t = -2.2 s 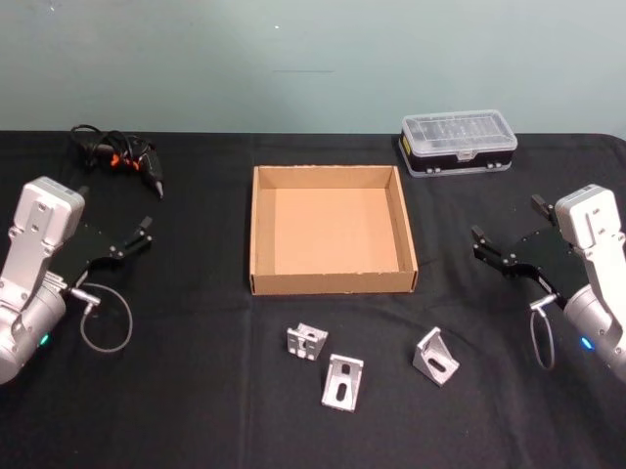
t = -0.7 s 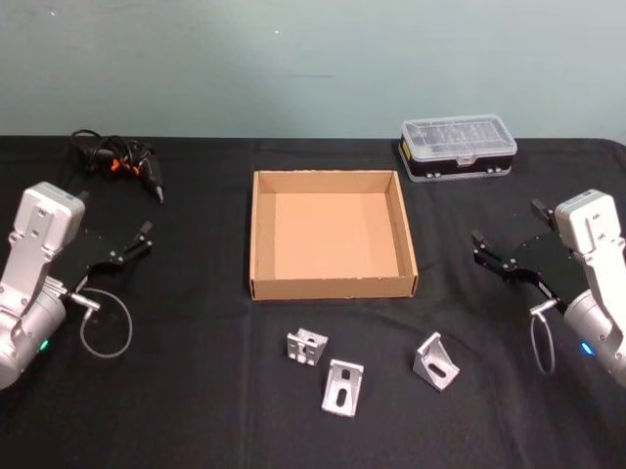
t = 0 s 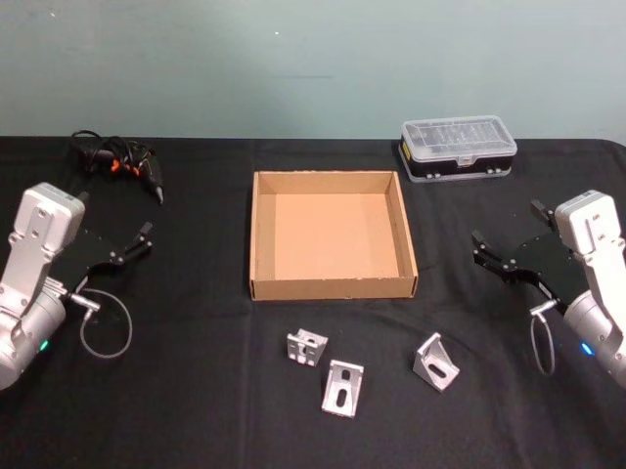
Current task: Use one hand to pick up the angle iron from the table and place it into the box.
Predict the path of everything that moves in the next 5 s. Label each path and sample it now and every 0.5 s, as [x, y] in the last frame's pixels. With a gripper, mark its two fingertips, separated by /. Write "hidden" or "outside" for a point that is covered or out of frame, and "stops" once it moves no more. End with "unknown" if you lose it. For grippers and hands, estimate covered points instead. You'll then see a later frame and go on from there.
silver angle bracket: [435, 359] [435, 359] [435, 359] [435, 359] [435, 359] [435, 359] [435, 359] [435, 359] [435, 359] [435, 352] [433, 337]
robot's right gripper: [478, 233]/[534, 203] [477, 233]/[532, 203] [479, 229]/[535, 199] [457, 280]/[504, 237] [439, 336]/[481, 297] [428, 359]/[469, 319] [420, 371]/[460, 330] [410, 373]/[449, 333] [404, 374]/[443, 334] [408, 370]/[436, 340] [412, 364]/[431, 345]

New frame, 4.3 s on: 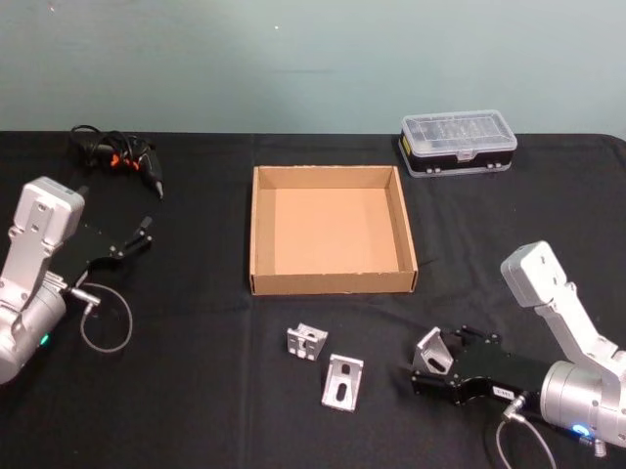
silver angle bracket: [435, 359] [434, 343] [433, 328] [423, 264] [400, 217] [385, 225] [378, 237] [371, 248] stops
robot's right gripper: [406, 373]/[440, 337] [413, 365]/[432, 345] [412, 347]/[431, 327] [411, 259]/[432, 239] [384, 215]/[405, 198] [363, 225]/[383, 210] [356, 235]/[375, 219] [352, 242]/[375, 223] [352, 238]/[393, 205] [368, 232]/[409, 193] [372, 279]/[405, 224]

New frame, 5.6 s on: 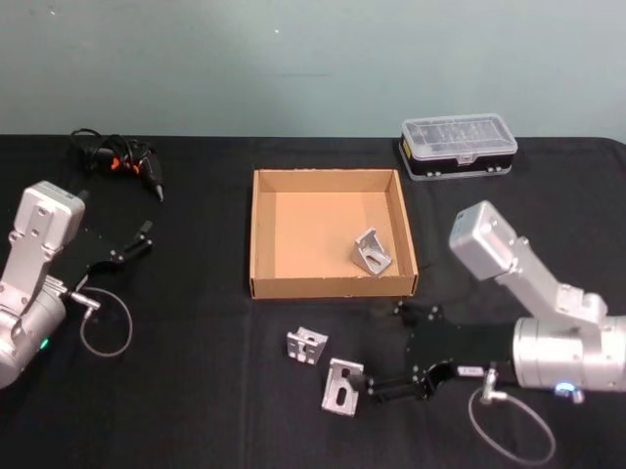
silver angle bracket: [342, 385] [342, 385] [342, 385] [342, 385] [342, 385] [342, 387] [342, 390] [346, 366] [358, 269] [341, 258] [324, 247]
robot's right gripper: [355, 378]/[377, 317] [348, 385]/[371, 328] [341, 392]/[367, 336] [339, 396]/[365, 341] [338, 400]/[363, 347] [343, 386]/[357, 356] [351, 376]/[354, 368] [355, 354]/[358, 347] [370, 256]/[375, 250] [353, 215]/[358, 210] [326, 218]/[330, 213]

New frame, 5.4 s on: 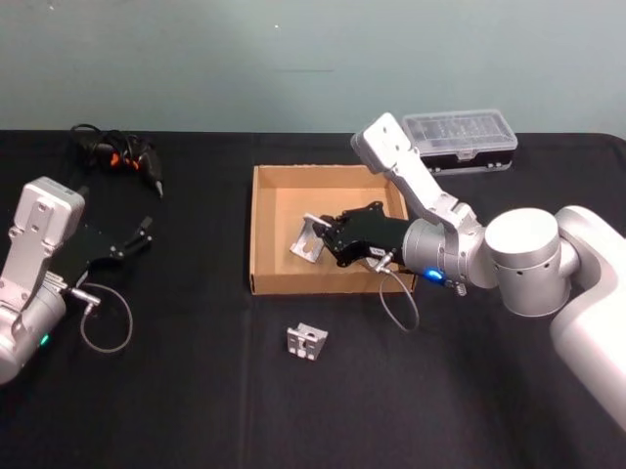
silver angle bracket: [311, 238] [315, 244] [319, 258] stops
robot's right gripper: [319, 230]/[323, 225] [322, 236]/[326, 231] [316, 242]/[335, 222] [311, 248]/[346, 212] [314, 235]/[354, 195] [316, 243]/[357, 198] [293, 326]/[326, 273] [294, 365]/[324, 311] [290, 373]/[320, 321] [286, 373]/[316, 321] [286, 369]/[313, 322]

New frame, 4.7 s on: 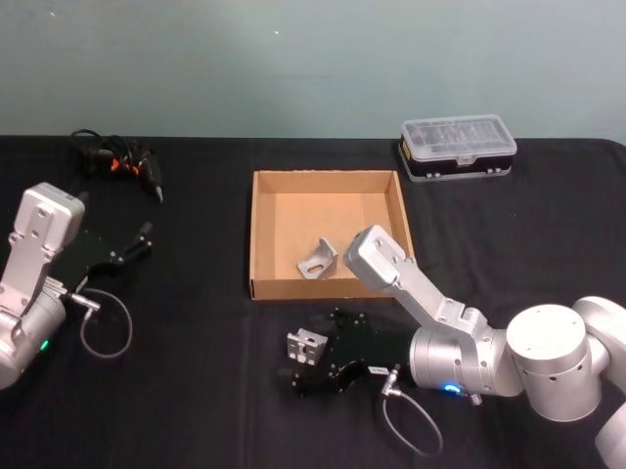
silver angle bracket: [306, 344] [306, 343] [306, 342] [307, 343] [324, 275] [363, 192] [351, 184] [335, 195] [332, 201] [337, 207] [339, 214]
robot's right gripper: [286, 372]/[315, 320] [288, 364]/[310, 326] [297, 353]/[305, 340] [302, 348]/[306, 341] [322, 277]/[327, 270] [360, 196]/[365, 191] [347, 179]/[353, 174] [329, 193]/[334, 189] [327, 202]/[332, 198] [331, 210]/[336, 206] [329, 216]/[338, 208]

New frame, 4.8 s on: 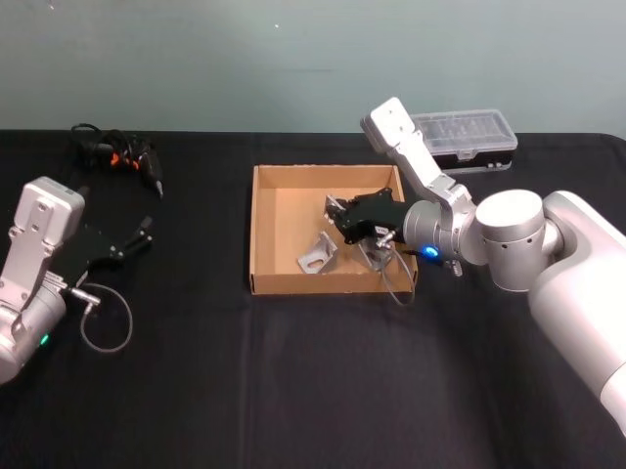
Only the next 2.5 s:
silver angle bracket: [338, 209] [339, 220] stops
robot's right gripper: [332, 213]/[336, 209] [327, 211]/[347, 195] [333, 195]/[375, 162] [392, 188]/[443, 153] [443, 206]/[500, 177] [443, 206]/[500, 177]

